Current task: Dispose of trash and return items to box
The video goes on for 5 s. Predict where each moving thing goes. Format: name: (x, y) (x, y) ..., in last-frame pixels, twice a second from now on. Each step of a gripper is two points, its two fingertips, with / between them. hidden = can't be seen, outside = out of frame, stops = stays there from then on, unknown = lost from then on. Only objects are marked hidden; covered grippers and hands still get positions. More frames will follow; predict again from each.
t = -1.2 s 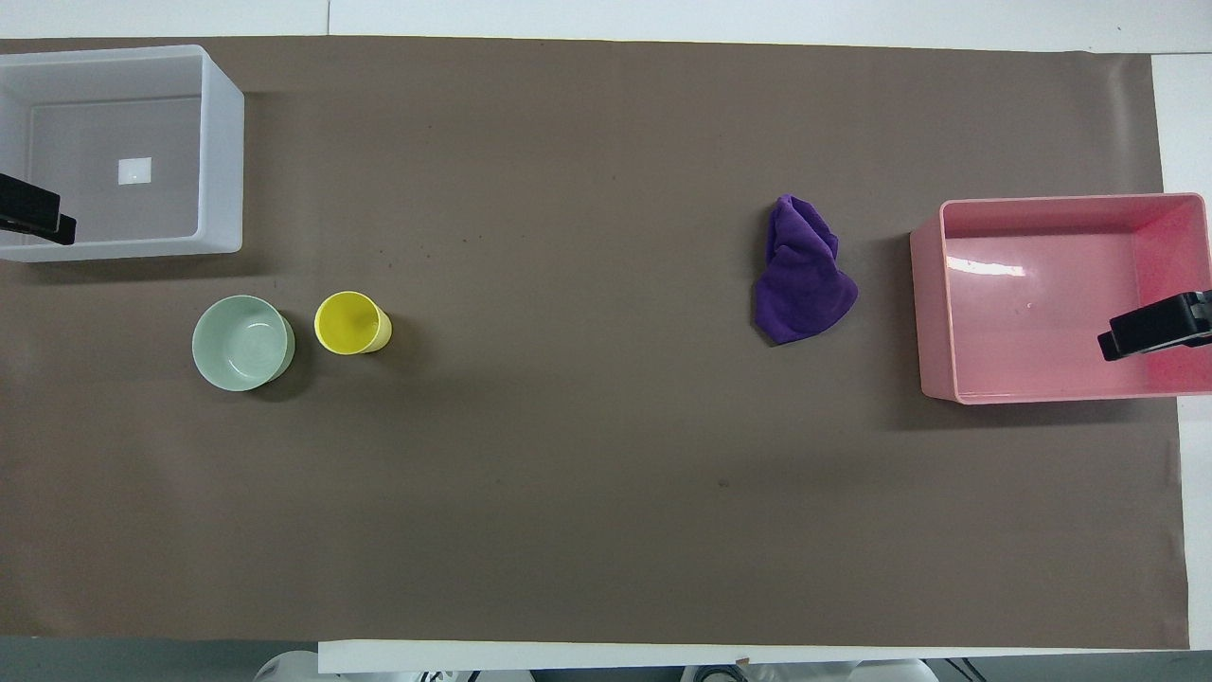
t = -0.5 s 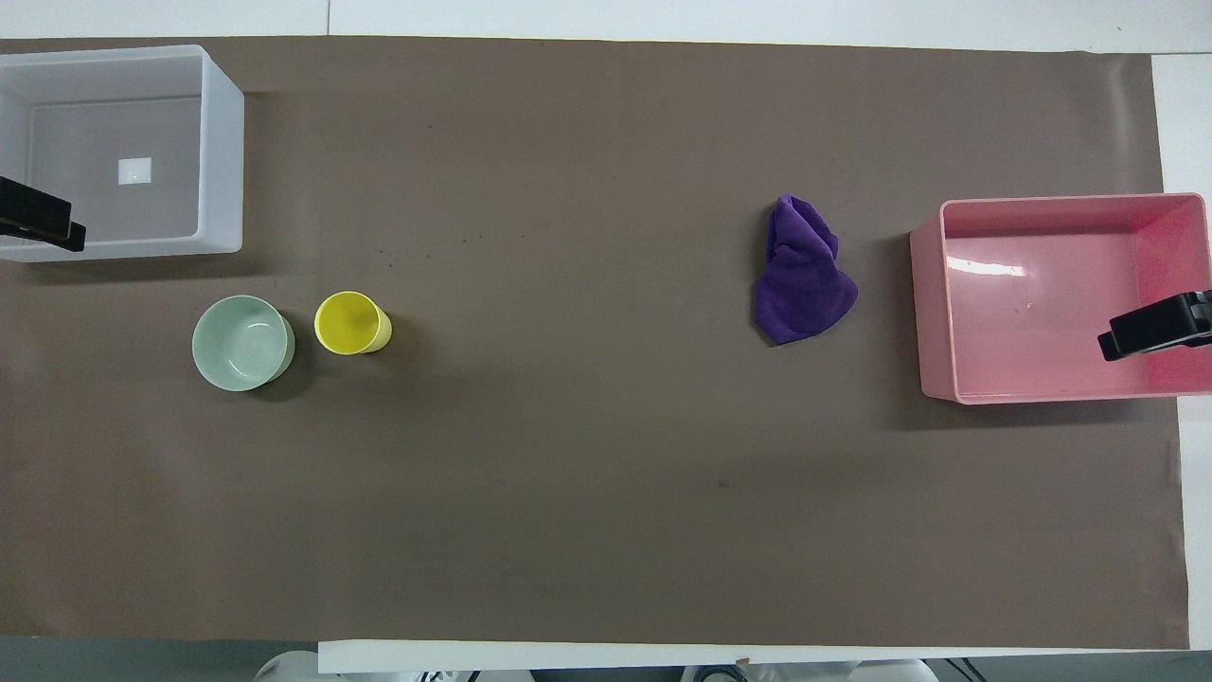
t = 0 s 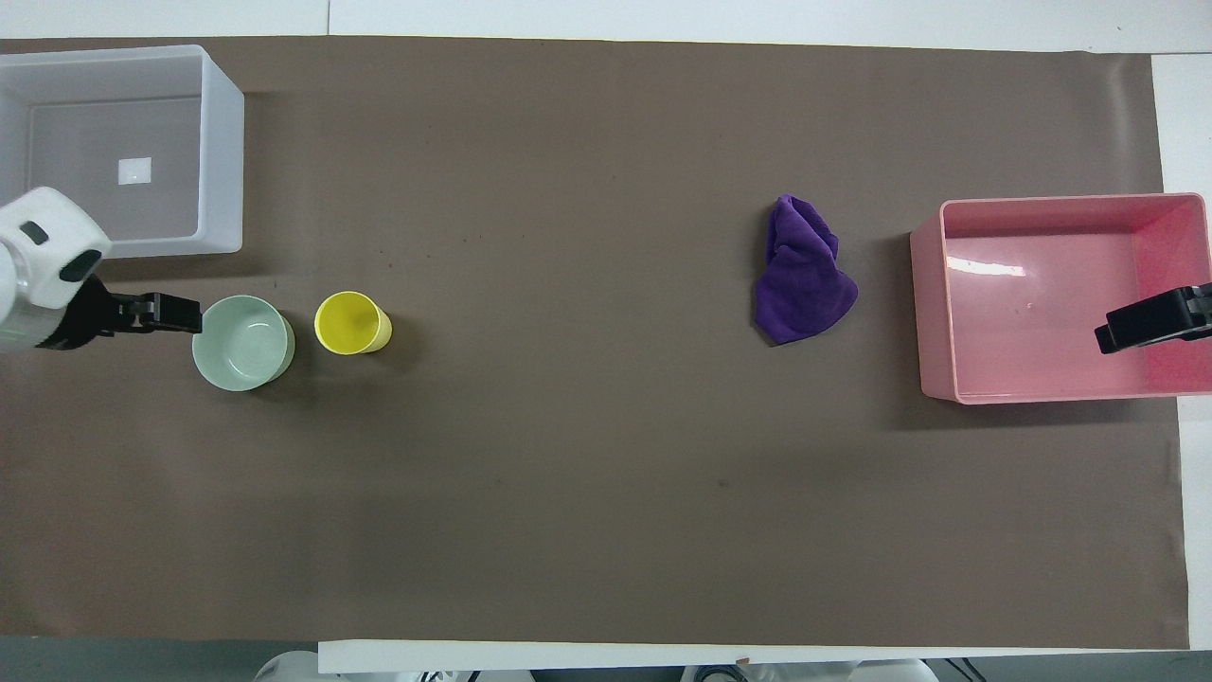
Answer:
pale green bowl: (242, 343) (242, 343) (245, 346) (188, 303) (128, 191) (138, 142) (154, 152) stops
purple cloth: (803, 275) (803, 275) (803, 275) (803, 275) (804, 274) (826, 266) (917, 255) (1057, 276) (1050, 298) (1003, 314) (992, 318)
robot's left gripper: (195, 323)/(113, 327) (231, 356)/(161, 365) (224, 359)/(205, 362) (161, 343)/(158, 343) (61, 196)/(58, 197) (116, 167)/(114, 168) (95, 135)/(46, 158) (202, 263)/(122, 288) (322, 327)/(254, 349) (334, 325)/(285, 343) (321, 327)/(319, 328)
robot's right gripper: (1209, 322)/(1104, 338) (1006, 249)/(918, 260) (871, 235)/(798, 244) (831, 253)/(777, 261) (812, 267)/(795, 269) (819, 263)/(814, 264) (923, 241)/(918, 242) (1106, 266)/(1100, 266) (1068, 292)/(1058, 293) (1068, 301)/(1014, 304) (1013, 267)/(934, 281)

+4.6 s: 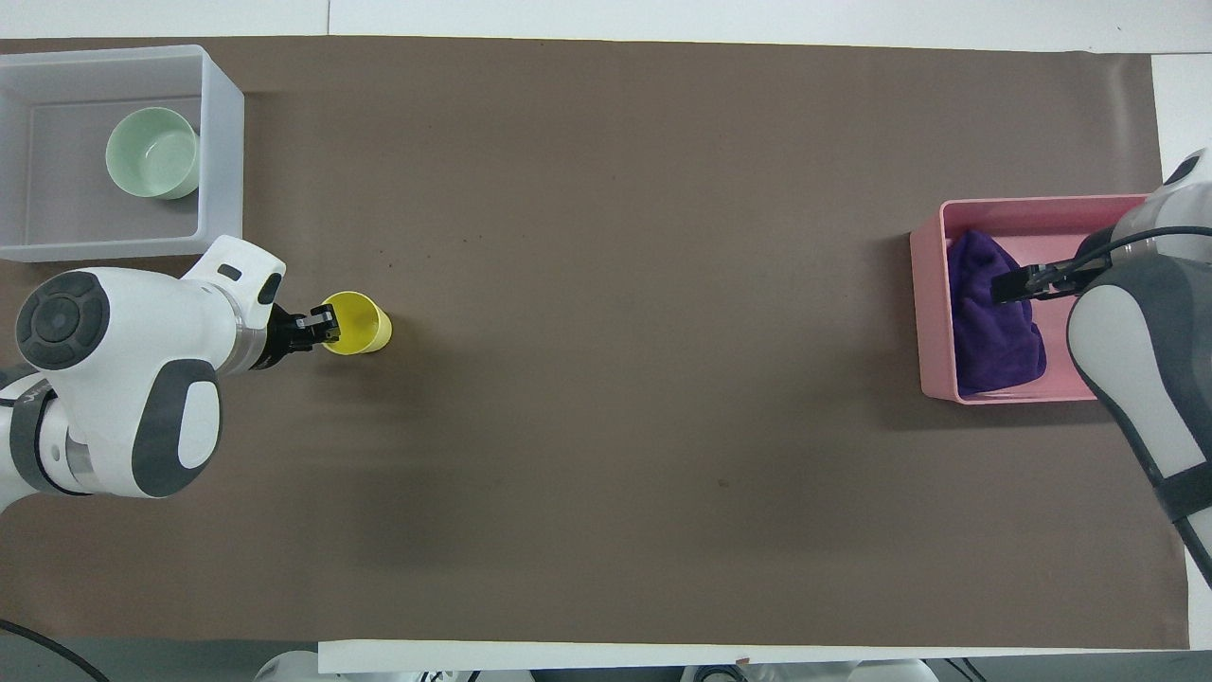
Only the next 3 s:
yellow cup: (354, 324) (320, 298) (165, 180) (112, 138) (144, 146) stops
robot's left gripper: (334, 329)/(301, 341) (315, 315)/(313, 316) (89, 182)/(87, 184) (91, 153)/(89, 154) (113, 147)/(75, 166) (143, 283)/(45, 304) (90, 288)/outside
robot's right gripper: (1071, 292)/(1000, 299) (1004, 263)/(925, 276) (1118, 272)/(1020, 290) (1207, 319)/(1102, 337) (1184, 326)/(1082, 344) (1165, 313)/(1066, 332) (1165, 314)/(1067, 332)

